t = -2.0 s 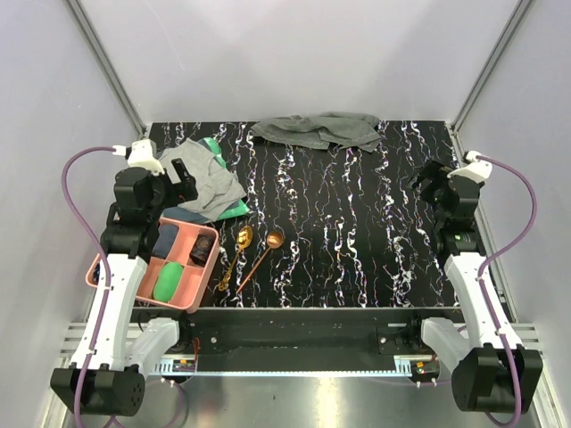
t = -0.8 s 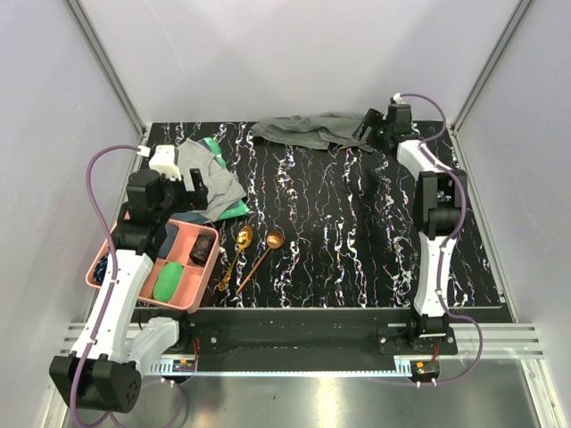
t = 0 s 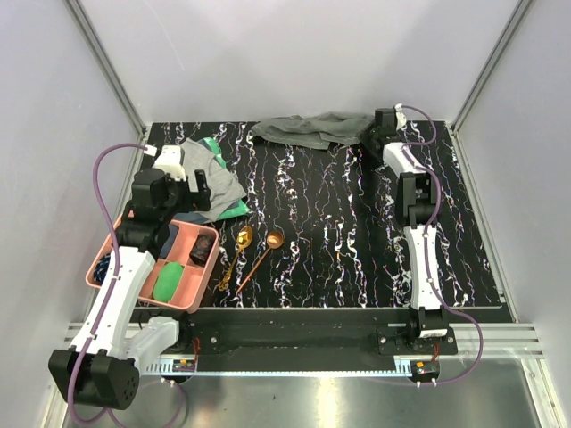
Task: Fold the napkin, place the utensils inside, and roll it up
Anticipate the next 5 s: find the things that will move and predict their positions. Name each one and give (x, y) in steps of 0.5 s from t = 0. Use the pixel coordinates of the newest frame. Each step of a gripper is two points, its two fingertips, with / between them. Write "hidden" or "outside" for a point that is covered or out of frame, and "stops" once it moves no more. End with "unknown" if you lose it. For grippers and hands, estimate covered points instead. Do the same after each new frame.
dark grey cloth napkin: (317, 130) (323, 147) (362, 187) (364, 190) (364, 190) (364, 192) (356, 192) (347, 192) (339, 193) stops
robot's left gripper: (178, 189)/(210, 190) (190, 191)/(220, 195) (250, 208)/(275, 219) (320, 229)/(339, 239) (338, 229)/(356, 239) (318, 225)/(335, 235) (283, 222)/(301, 230) (302, 219)/(316, 226) (327, 209)/(337, 218) (329, 214)/(339, 222) (333, 215)/(333, 215)
robot's right gripper: (357, 133)/(361, 137) (369, 162)/(369, 162) (403, 190)/(416, 201) (395, 209)/(410, 220) (397, 221)/(413, 232) (374, 226)/(374, 226) (329, 245)/(329, 245) (357, 227)/(357, 227) (362, 229)/(362, 229) stops

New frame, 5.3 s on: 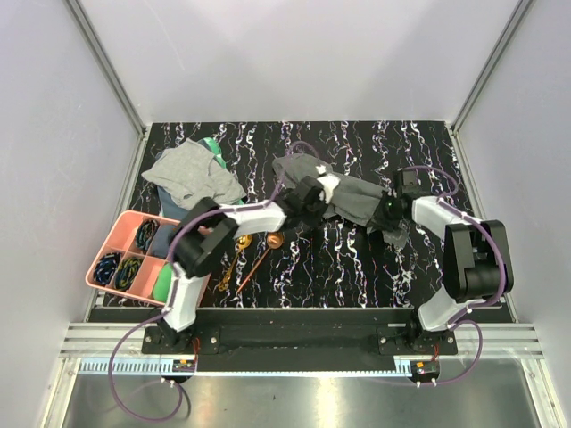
dark grey cloth napkin: (341, 193) (348, 189) (343, 199) (336, 200) (333, 202) (333, 202) (333, 202) (341, 188) (361, 168) (354, 177) (352, 182)
robot's left gripper: (321, 216)/(321, 216) (286, 198)/(286, 198) (273, 208)/(273, 208) (252, 197)/(252, 197) (251, 194)/(251, 194) (253, 194)/(253, 194) (254, 195)/(254, 195) (257, 162)/(257, 162) (259, 121)/(259, 121) (256, 80)/(256, 80) (270, 91)/(270, 91)
robot's right gripper: (369, 225)/(369, 225) (388, 188)/(401, 196) (392, 218)/(409, 227) (404, 232)/(419, 243) (398, 244)/(407, 253) (389, 247)/(398, 255) (390, 251)/(393, 252) (407, 194)/(407, 194) (465, 133)/(465, 133) (488, 117)/(488, 117) (485, 115)/(485, 115)

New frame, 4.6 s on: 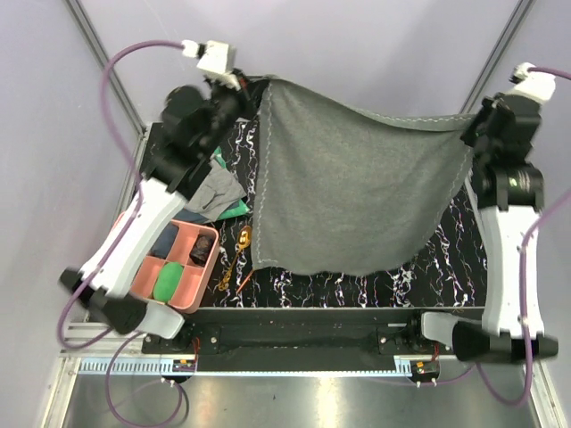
dark grey cloth napkin: (351, 180) (352, 183) (353, 186) (354, 189) (357, 200) (359, 201) (359, 201) (359, 200) (360, 199) (362, 198) (364, 196)
robot's left gripper: (265, 77)/(265, 77) (267, 93)/(267, 93) (250, 78)/(250, 78) (280, 85)/(280, 85) (271, 114)/(296, 118) (228, 128)/(258, 129) (191, 192)/(222, 192) stops
robot's right gripper: (479, 117)/(479, 117) (493, 113)/(493, 113) (533, 99)/(533, 99) (448, 120)/(448, 120) (401, 139)/(418, 144) (318, 199)/(331, 197) (274, 250)/(287, 241) (279, 260)/(291, 251) (279, 260)/(287, 253) (285, 254)/(285, 254) (321, 211)/(321, 211)

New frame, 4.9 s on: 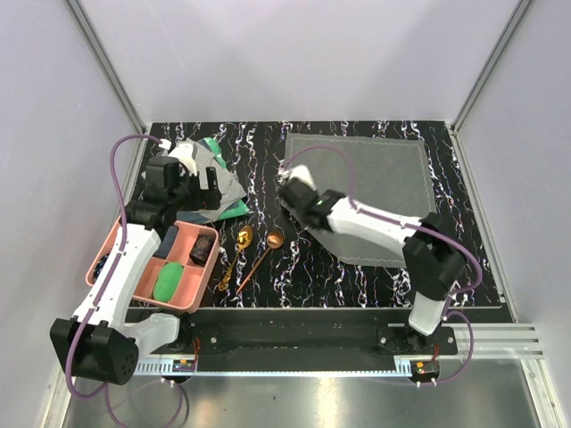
dark grey cloth napkin: (363, 197) (371, 190) (379, 185) (383, 182) (385, 179) (388, 178) stops
robot's left gripper: (190, 195)/(221, 195) (195, 198)/(224, 198) (195, 200)/(225, 200) (195, 202)/(225, 202) (194, 202)/(224, 202) (194, 203)/(224, 203) (194, 204)/(223, 204) (194, 205)/(224, 205) (195, 206)/(224, 206) (195, 205)/(224, 205) (213, 206)/(242, 208)
robot's right gripper: (312, 216)/(312, 216) (357, 193)/(357, 193) (384, 172)/(384, 172) (401, 154)/(401, 154) (410, 148)/(410, 148) (419, 142)/(419, 142) (421, 144)/(421, 144) (421, 141)/(421, 141) (415, 142)/(425, 141) (406, 122)/(429, 120) (354, 160)/(373, 162)

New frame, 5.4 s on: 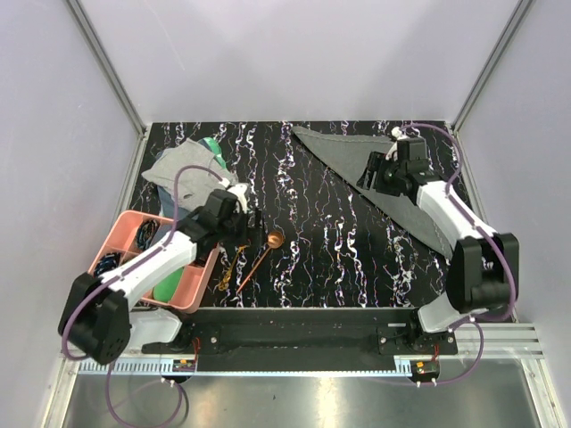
copper spoon: (262, 258) (263, 258) (268, 260) (276, 263) (277, 262) (279, 253) (276, 242) (276, 242) (276, 241) (276, 241) (282, 239)
robot's left gripper: (242, 237)/(268, 240) (261, 250)/(286, 253) (271, 259)/(297, 262) (275, 260)/(300, 265) (276, 259)/(288, 263) (287, 247)/(290, 248) (273, 227)/(285, 228) (233, 191)/(261, 189) (198, 199)/(228, 199) (193, 202)/(224, 202) (191, 203)/(223, 203)
robot's right gripper: (357, 183)/(375, 187) (355, 192)/(373, 197) (355, 192)/(373, 197) (356, 198)/(373, 204) (356, 200)/(373, 206) (356, 200)/(373, 206) (350, 204)/(366, 209) (314, 221)/(330, 223) (269, 241)/(285, 240) (274, 240)/(279, 240) (281, 238)/(283, 238)

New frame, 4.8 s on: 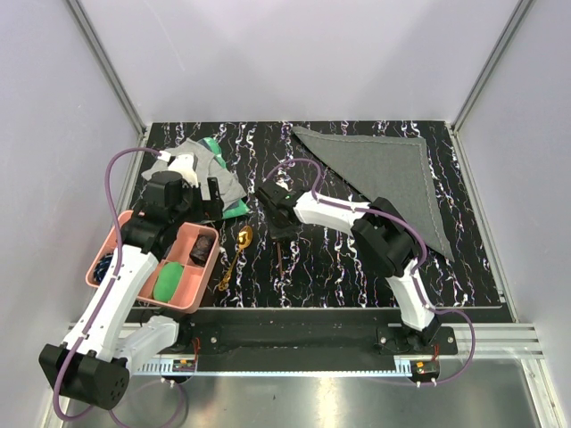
copper spoon: (278, 240) (285, 239) (289, 240) (326, 214) (356, 184) (371, 178) stops
robot's left gripper: (191, 203)/(223, 203) (191, 203)/(223, 203) (191, 203)/(222, 203) (189, 206)/(221, 206) (187, 206)/(219, 206) (187, 206)/(219, 206) (187, 206)/(219, 206) (194, 208)/(225, 209) (221, 237)/(248, 234) (233, 252)/(261, 252) (236, 252)/(263, 252)
robot's right gripper: (278, 239)/(278, 239) (280, 237)/(285, 235) (282, 236)/(282, 236) (324, 209)/(324, 209) (356, 173)/(356, 173) (369, 175)/(369, 175) (368, 178)/(372, 174) (354, 156)/(367, 152) (336, 179)/(345, 181) (340, 204)/(348, 206) (340, 211)/(348, 213)

